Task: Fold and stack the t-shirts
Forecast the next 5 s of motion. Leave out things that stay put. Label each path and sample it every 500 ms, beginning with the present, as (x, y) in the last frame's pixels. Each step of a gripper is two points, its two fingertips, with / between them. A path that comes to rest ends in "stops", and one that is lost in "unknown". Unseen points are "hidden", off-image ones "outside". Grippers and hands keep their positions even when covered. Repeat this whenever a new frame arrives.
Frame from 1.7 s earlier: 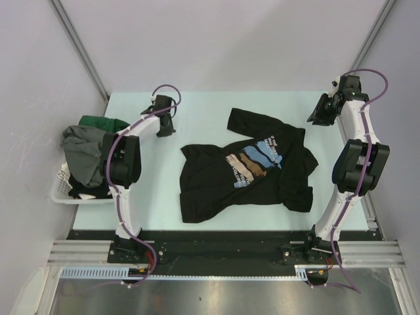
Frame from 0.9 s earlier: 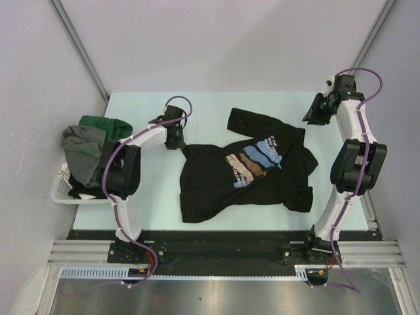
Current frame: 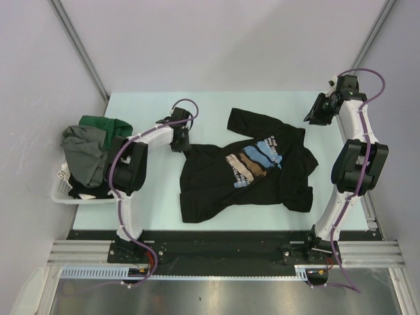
black printed t-shirt: (248, 169) (248, 168) (248, 168) (246, 167) (242, 166) (236, 163) (228, 161) (223, 159) stops
robot's left gripper: (182, 151)/(186, 151) (184, 147)/(188, 147) (186, 147)/(186, 147) (176, 142)/(176, 142) (169, 137)/(169, 137) (161, 129)/(161, 129) (151, 125)/(151, 125) (143, 124)/(143, 124) (146, 128)/(147, 128) (146, 130)/(147, 129) (145, 126)/(147, 126)
robot's right gripper: (305, 120)/(309, 122) (306, 120)/(310, 123) (306, 120)/(310, 123) (305, 120)/(310, 123) (305, 120)/(309, 122) (305, 120)/(309, 122) (302, 120)/(307, 123) (299, 121)/(304, 123) (281, 121)/(286, 122) (278, 123)/(284, 125) (277, 129)/(282, 131)

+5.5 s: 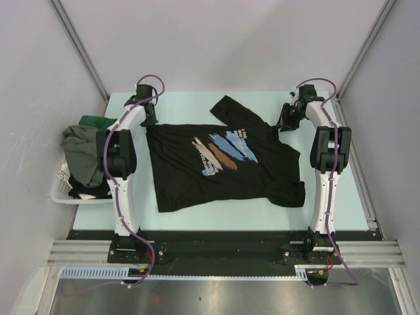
black printed t-shirt: (221, 159) (221, 159) (224, 158) (228, 156) (232, 154) stops
robot's left gripper: (148, 126)/(150, 126) (147, 126)/(149, 126) (147, 126)/(149, 126) (148, 126)/(150, 126) (152, 126)/(154, 126) (154, 128)/(156, 128) (158, 144)/(161, 144) (161, 147)/(165, 147) (164, 149)/(167, 149) (164, 147)/(168, 147) (164, 154)/(168, 154)
robot's right gripper: (275, 129)/(280, 131) (277, 129)/(277, 129) (283, 126)/(283, 126) (289, 123)/(289, 123) (296, 122)/(296, 122) (300, 120)/(303, 122) (284, 150)/(290, 152) (290, 179)/(297, 181) (290, 177)/(297, 180) (291, 180)/(293, 180) (293, 179)/(293, 179)

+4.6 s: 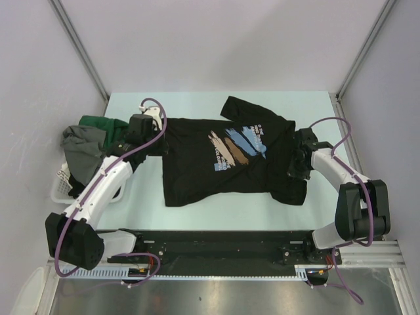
black printed t-shirt: (233, 154) (233, 154) (233, 154) (233, 154) (233, 154) (233, 154) (233, 153) (233, 153) (234, 153) (235, 149) (236, 144)
robot's left gripper: (164, 147)/(168, 147) (164, 165)/(168, 165) (165, 191)/(170, 190) (166, 197)/(171, 195) (168, 206)/(173, 204) (163, 204)/(169, 203) (165, 206)/(170, 204) (169, 204)/(171, 204) (170, 198)/(170, 198) (168, 179)/(168, 179) (160, 168)/(160, 168)
robot's right gripper: (292, 180)/(292, 180) (295, 179)/(295, 179) (294, 178)/(294, 178) (293, 175)/(293, 175) (292, 173)/(292, 173) (293, 174)/(293, 174) (295, 174)/(295, 174) (295, 174)/(295, 174) (296, 169)/(296, 169) (297, 157)/(297, 157) (302, 151)/(302, 151)

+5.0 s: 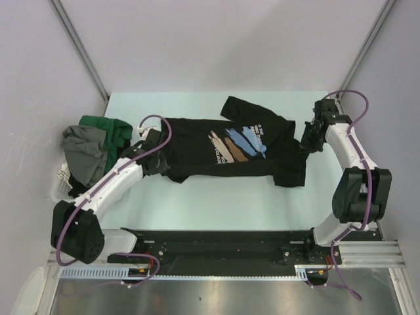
robot's left gripper: (160, 169)/(160, 169) (163, 157)/(163, 157) (166, 148)/(166, 148) (163, 148)/(163, 148) (165, 143)/(165, 143) (165, 142)/(165, 142) (165, 141)/(165, 141) (166, 142)/(166, 142) (162, 140)/(166, 140) (158, 134)/(164, 134) (156, 120)/(167, 118)
robot's right gripper: (302, 152)/(302, 152) (300, 139)/(300, 139) (298, 130)/(298, 130) (296, 128)/(296, 128) (294, 130)/(294, 130) (293, 126)/(293, 126) (292, 129)/(292, 129) (290, 130)/(293, 130) (290, 125)/(296, 127) (287, 108)/(296, 110) (260, 98)/(269, 100)

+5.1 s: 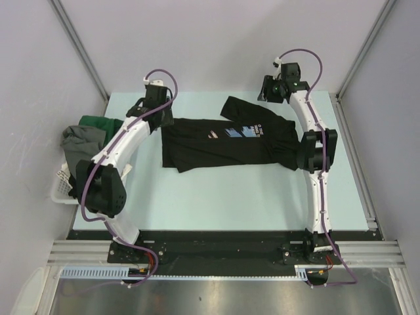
robot's left gripper: (157, 122)/(168, 120) (161, 127)/(172, 126) (163, 129)/(174, 128) (165, 130)/(176, 130) (173, 147)/(184, 146) (171, 142)/(182, 141) (169, 146)/(180, 145) stops
robot's right gripper: (259, 99)/(267, 100) (250, 97)/(259, 98) (252, 97)/(260, 99) (254, 106)/(261, 108) (268, 101)/(278, 103) (282, 135)/(295, 138) (292, 144)/(307, 149) (296, 157)/(311, 164) (296, 155)/(309, 161) (293, 155)/(305, 160) (291, 154)/(299, 158)

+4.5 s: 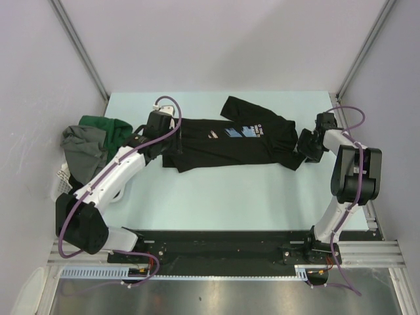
robot's left gripper: (169, 148)/(181, 147) (169, 148)/(181, 148) (169, 147)/(182, 147) (171, 144)/(183, 144) (170, 145)/(182, 145) (170, 150)/(183, 150) (170, 163)/(182, 162) (165, 157)/(177, 156) (163, 158)/(175, 158) (162, 162)/(174, 161) (167, 162)/(174, 161)
robot's right gripper: (293, 155)/(305, 160) (291, 154)/(299, 158) (294, 160)/(294, 160) (292, 169)/(293, 169) (300, 177)/(300, 177) (298, 183)/(302, 184) (301, 182)/(308, 183) (305, 179)/(313, 181) stops

